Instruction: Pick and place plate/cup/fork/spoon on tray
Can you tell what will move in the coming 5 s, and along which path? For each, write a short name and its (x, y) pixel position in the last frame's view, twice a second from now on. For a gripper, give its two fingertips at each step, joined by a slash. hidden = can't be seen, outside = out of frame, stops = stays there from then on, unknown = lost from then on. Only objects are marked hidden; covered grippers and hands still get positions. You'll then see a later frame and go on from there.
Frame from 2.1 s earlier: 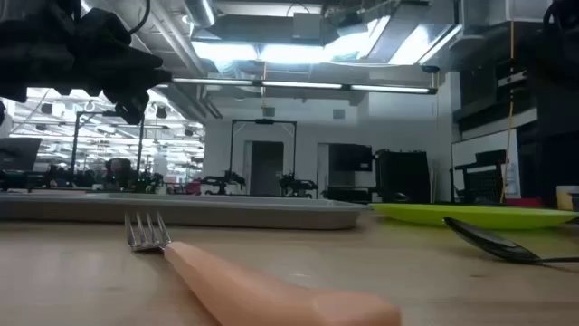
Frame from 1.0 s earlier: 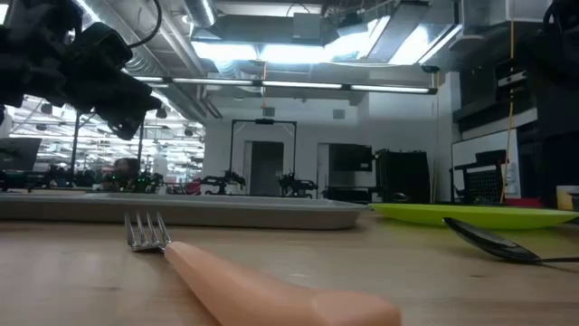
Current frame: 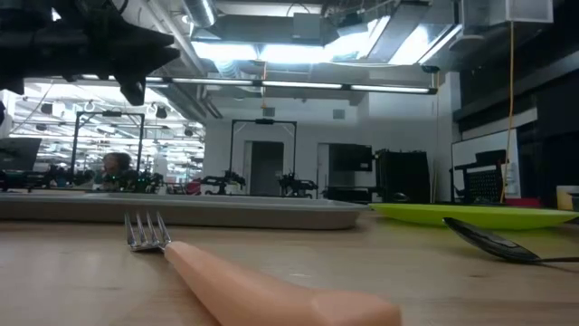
robot's left gripper: (178, 51)/(174, 41) (173, 49)/(168, 38) (176, 52)/(171, 42) (176, 52)/(171, 42) (176, 57)/(171, 48) (176, 57)/(171, 48) (178, 62)/(175, 53) stops

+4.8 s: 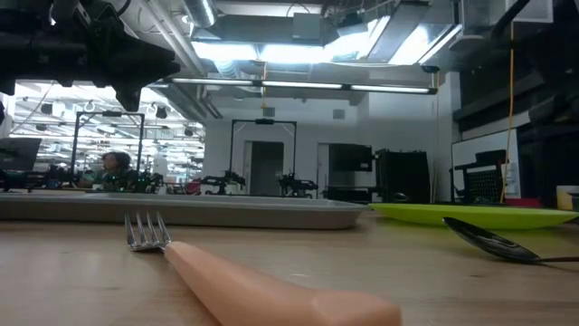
white paper cup: hidden hidden (346, 5) (334, 50) (315, 124) (316, 163) (312, 173) (308, 175) (305, 177) stops
robot's right gripper: outside outside (410, 26)/(410, 26) (308, 59)/(308, 59) (306, 133)/(306, 133) (314, 161)/(314, 161) (306, 168)/(306, 168) (305, 168)/(305, 168) (302, 167)/(302, 168) (304, 165)/(305, 167) (306, 117)/(307, 121)

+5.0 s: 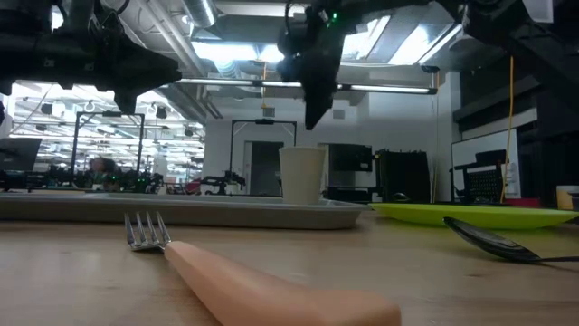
robot's right gripper: (306, 117)/(307, 121) (371, 77)/(372, 89) (482, 137)/(480, 149) (482, 149)/(479, 162) (546, 160)/(536, 166) (535, 170)/(517, 167) (573, 213)/(551, 204) (561, 222)/(541, 213) (537, 221)/(514, 211) (536, 221)/(512, 210) (515, 216)/(513, 215)

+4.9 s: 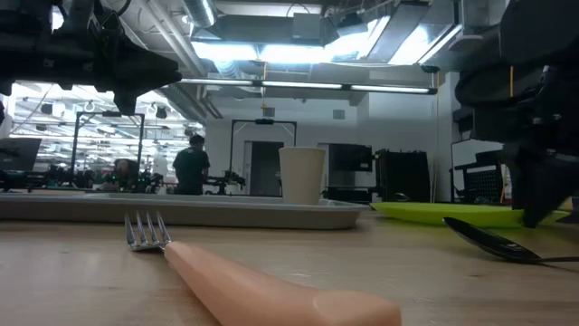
lime green plate: (471, 215) (470, 173) (375, 46) (291, 43) (242, 34) (203, 60) (181, 129) (174, 173) (169, 186) (168, 195) (166, 202)
robot's left gripper: (180, 74)/(179, 66) (180, 74)/(179, 66) (180, 74)/(179, 66) (184, 38)/(183, 32) outside outside outside stops
robot's right gripper: (521, 219)/(515, 216) (497, 139)/(496, 138) (400, 25)/(400, 25) (308, 21)/(308, 21) (292, 4)/(292, 4) (264, 30)/(264, 30) (235, 122)/(235, 122) (234, 161)/(232, 159) (228, 159)/(226, 156) (224, 157)/(221, 151) (291, 55)/(287, 56)

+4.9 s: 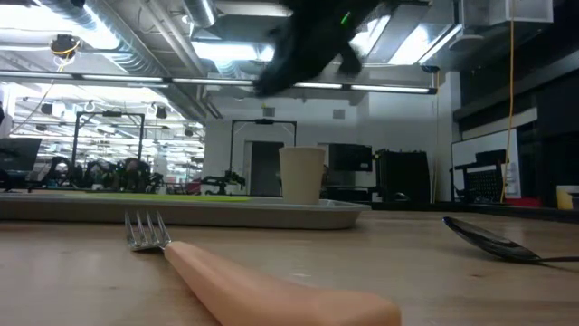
robot's right gripper: (258, 86)/(254, 84) outside outside outside (500, 69)/(495, 82) outside outside outside outside/(575, 215) outside outside

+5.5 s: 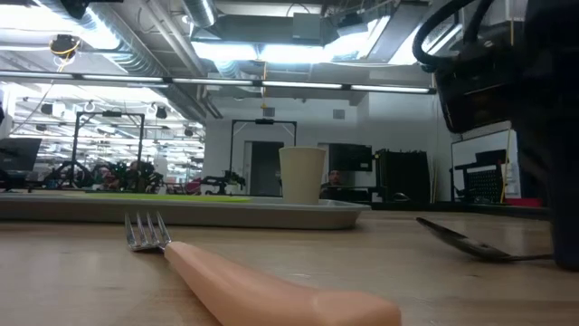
dark metal spoon: (520, 254) (424, 187) (355, 172) (331, 191) (325, 205) stops
robot's left gripper: outside outside outside outside outside outside outside outside (291, 69)/(292, 55) (255, 159)/(255, 149) (165, 179)/(155, 165)
robot's right gripper: (549, 280)/(549, 280) (400, 160)/(401, 160) (319, 161)/(319, 161) (310, 196)/(312, 197) (309, 196)/(317, 199) (275, 137)/(282, 144) (534, 119)/(532, 123) outside outside outside outside

